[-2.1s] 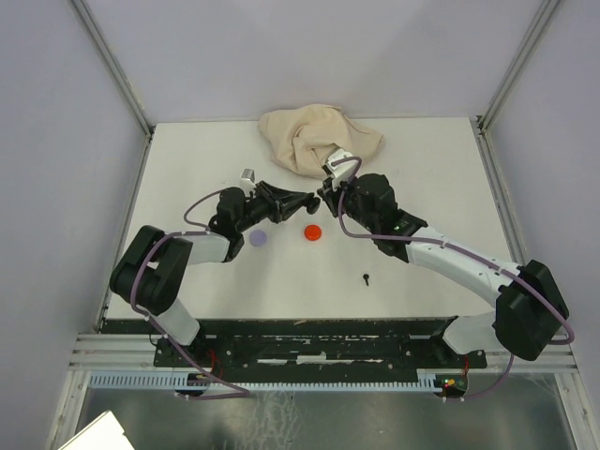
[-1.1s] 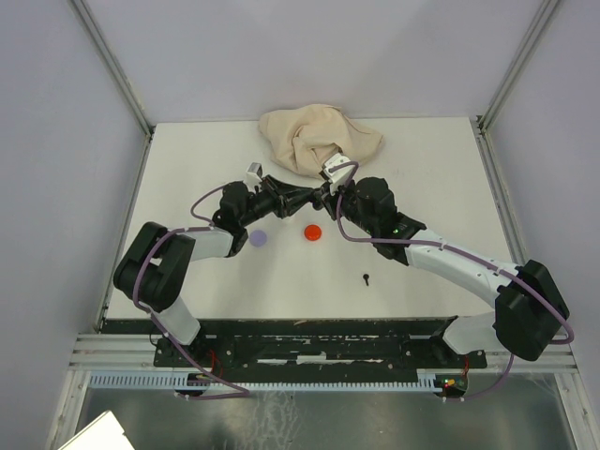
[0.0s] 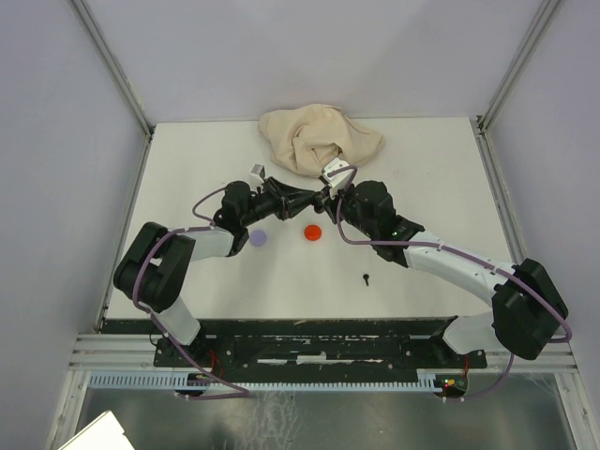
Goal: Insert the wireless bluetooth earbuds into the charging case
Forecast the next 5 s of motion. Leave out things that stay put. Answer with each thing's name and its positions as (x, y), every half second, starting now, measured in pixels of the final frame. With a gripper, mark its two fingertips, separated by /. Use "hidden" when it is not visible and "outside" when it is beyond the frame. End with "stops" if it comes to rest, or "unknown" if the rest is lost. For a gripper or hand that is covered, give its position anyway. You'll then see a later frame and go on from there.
black round charging case: (319, 203) (320, 201) (321, 200) (319, 205) (315, 213) (313, 217) stops
black earbud: (366, 278) (366, 278) (366, 278) (366, 278) (366, 278) (366, 278) (366, 278) (366, 278) (366, 278) (367, 278) (338, 186)
robot's left gripper: (314, 197)/(315, 193) (315, 195)/(315, 191) (316, 193)/(316, 189) (309, 197)/(310, 194) (309, 206)/(310, 204) (308, 210)/(309, 207) stops
robot's right gripper: (318, 196)/(319, 194) (317, 198)/(320, 196) (323, 194)/(342, 183) (355, 221)/(376, 215) (360, 269)/(378, 263) (355, 276)/(371, 271) (355, 278)/(369, 273) (358, 278)/(370, 274) (360, 278)/(370, 275) (366, 276)/(368, 275) (345, 195)/(347, 194)

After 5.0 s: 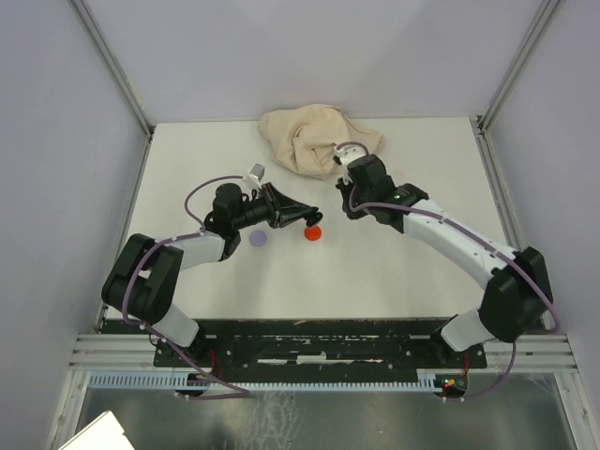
black round charging case: (314, 218) (319, 218) (320, 212) (321, 208) (322, 209) (322, 209) (322, 208) (322, 206) (318, 197) (307, 191) hidden
black earbud: (338, 186) (338, 189) (330, 193) (327, 197) hidden hidden hidden hidden hidden hidden hidden
robot's left gripper: (309, 211)/(310, 209) (314, 211)/(315, 208) (315, 204)/(315, 200) (316, 201)/(317, 198) (317, 201)/(317, 198) (317, 201)/(317, 198) (317, 200)/(317, 197) (318, 199)/(318, 196) (311, 191)/(311, 187) (298, 187)/(297, 183) (301, 193)/(300, 189)
robot's right gripper: (346, 207)/(348, 206) (340, 183)/(342, 181) (328, 190)/(330, 188) (325, 197)/(327, 195) (324, 198)/(326, 196) (324, 197)/(326, 196) (324, 200)/(326, 198) (322, 200)/(338, 191) (335, 189)/(364, 177) (315, 214)/(339, 200) (299, 210)/(323, 195)

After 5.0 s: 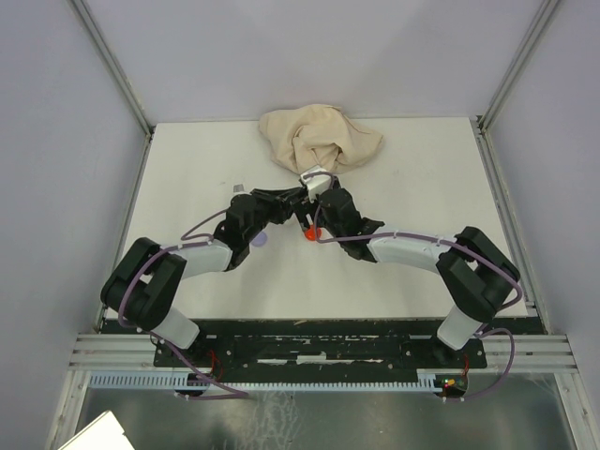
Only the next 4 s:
black round charging case: hidden hidden (296, 205) (286, 230) (285, 249) (288, 255) stops
robot's left gripper: (301, 193)/(300, 189) (299, 200)/(298, 196) (289, 199)/(289, 195) (280, 229)/(282, 225) (277, 245)/(280, 242) (281, 250)/(284, 247) (270, 254)/(280, 246) (213, 223)/(230, 204) (177, 205)/(189, 182)
robot's right gripper: (299, 209)/(323, 195) (308, 207)/(331, 190) (339, 210)/(366, 195) (349, 213)/(377, 201) (347, 213)/(377, 203) (350, 212)/(381, 203) (350, 212)/(380, 204) (373, 186)/(406, 190) (404, 188)/(435, 202)

